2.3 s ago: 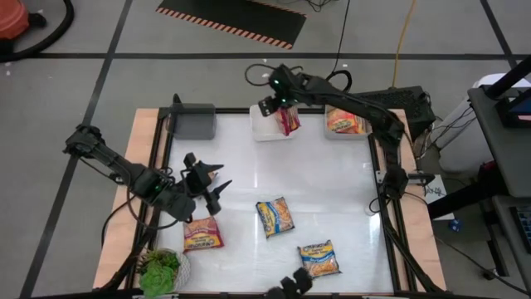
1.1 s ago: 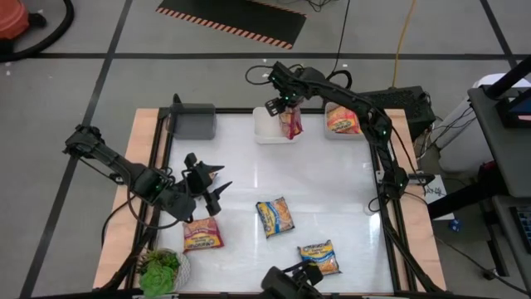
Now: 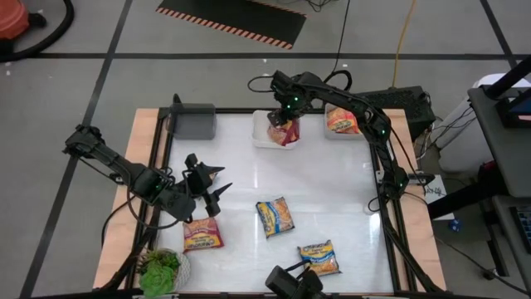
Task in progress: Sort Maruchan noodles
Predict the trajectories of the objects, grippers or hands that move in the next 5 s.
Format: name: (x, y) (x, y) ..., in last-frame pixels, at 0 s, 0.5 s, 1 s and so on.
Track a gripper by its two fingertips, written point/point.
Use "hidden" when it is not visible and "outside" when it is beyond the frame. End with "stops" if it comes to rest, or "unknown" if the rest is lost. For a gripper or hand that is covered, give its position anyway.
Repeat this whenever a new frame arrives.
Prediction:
red noodle packet: (281, 131) (278, 124) (274, 117) (277, 121) (282, 129) stops
robot's right gripper: (282, 125)/(289, 122) (280, 126)/(286, 123) (274, 118)/(276, 116) (283, 100)/(286, 99) (281, 121)/(282, 120) (275, 134)/(276, 134) (265, 147)/(267, 145) (260, 148)/(264, 146) (254, 153)/(257, 151) (254, 152)/(255, 152) (260, 151)/(260, 151)

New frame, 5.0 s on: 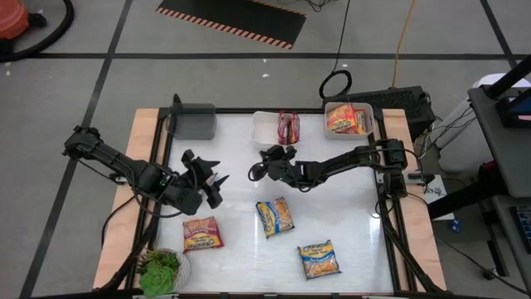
robot's left gripper: (221, 162)/(229, 175) (220, 162)/(229, 175) (221, 162)/(229, 175) (220, 162)/(229, 175) (220, 162)/(229, 175) (221, 167)/(228, 181) (216, 181)/(222, 194) (227, 208)/(231, 223) (227, 212)/(231, 226) (231, 227)/(234, 241) (230, 233)/(233, 247)
robot's right gripper: (260, 151)/(260, 151) (266, 149)/(266, 149) (267, 141)/(267, 141) (274, 135)/(274, 135) (277, 134)/(277, 134) (274, 149)/(274, 149) (292, 200)/(292, 200) (293, 224)/(293, 224) (290, 219)/(290, 219) (288, 209)/(288, 209) (282, 205)/(282, 205)

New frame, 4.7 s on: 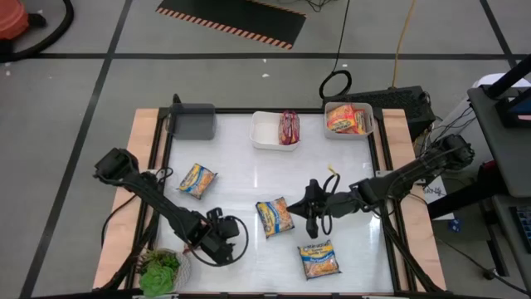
red noodle packet: (202, 234) (202, 234) (202, 234) (202, 234) (200, 235) (199, 235) (198, 236) hidden hidden (238, 185) (252, 178)
robot's left gripper: (231, 231)/(234, 245) (230, 232)/(233, 247) (226, 231)/(230, 245) (224, 234)/(226, 248) (217, 229)/(217, 244) (218, 228)/(217, 243) (215, 236)/(214, 242) (222, 234)/(222, 234) (244, 198)/(244, 198) (246, 175)/(246, 175) (257, 165)/(257, 165)
robot's right gripper: (287, 208)/(287, 208) (280, 200)/(280, 200) (282, 205)/(282, 205) (294, 219)/(294, 219) (292, 213)/(292, 213) (291, 209)/(291, 209) (291, 210)/(291, 210) (290, 206)/(290, 206) (289, 199)/(289, 199) (285, 188)/(285, 188) (288, 189)/(288, 189)

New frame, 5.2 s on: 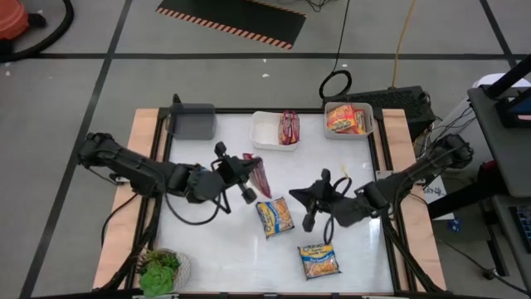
red noodle packet: (258, 175) (257, 165) (249, 161) (243, 163) (244, 161) (244, 150) (247, 143) (251, 146) (254, 149) (256, 153) (256, 155)
robot's left gripper: (261, 158)/(261, 158) (263, 154)/(263, 154) (246, 146)/(246, 146) (240, 145)/(241, 145) (239, 140)/(239, 140) (238, 131)/(238, 131) (248, 132)/(248, 132) (251, 133)/(251, 133) (251, 134)/(251, 134) (253, 141)/(253, 141) (253, 142)/(253, 142)
robot's right gripper: (289, 190)/(289, 190) (283, 189)/(283, 189) (275, 184)/(275, 184) (274, 187)/(277, 177) (274, 186)/(281, 172) (278, 185)/(285, 171) (281, 182)/(289, 169) (282, 180)/(290, 167) (262, 185)/(270, 172) (263, 179)/(273, 168) (264, 173)/(275, 163)

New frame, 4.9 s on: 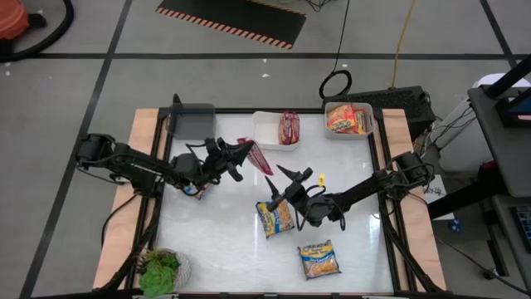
red noodle packet: (256, 156) (256, 151) (253, 146) (254, 145) (256, 145) (257, 144) (261, 134) (268, 125) (276, 129) stops
robot's left gripper: (253, 143)/(253, 143) (252, 139)/(252, 139) (254, 141)/(254, 141) (254, 142)/(256, 145) (247, 134)/(256, 146) (225, 123)/(239, 134) (215, 121)/(228, 132) stops
robot's right gripper: (266, 174)/(277, 165) (260, 164)/(271, 155) (260, 155)/(266, 150) (261, 155)/(265, 151) (263, 155)/(268, 151) (264, 154)/(268, 151) (266, 144)/(270, 141) (273, 129)/(277, 127) (279, 124)/(282, 122) (271, 128)/(276, 126) (263, 127)/(275, 120)

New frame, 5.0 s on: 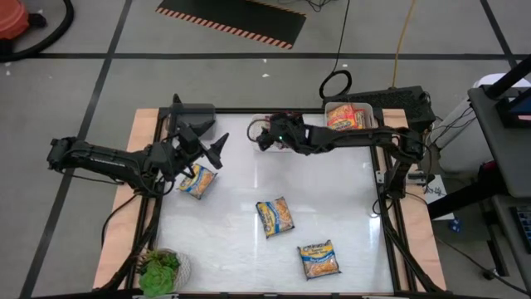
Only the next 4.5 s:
red noodle packet: (277, 131) (280, 133) (279, 132) (275, 127) (270, 122) (270, 124) (272, 131) (268, 133) stops
robot's right gripper: (263, 127)/(275, 120) (272, 127)/(284, 121) (274, 133)/(283, 128) (271, 128)/(273, 127) (269, 123)/(271, 122) (267, 124)/(269, 123) (271, 121)/(273, 121) (267, 117)/(267, 117) (259, 126)/(265, 123) (250, 130)/(258, 124)

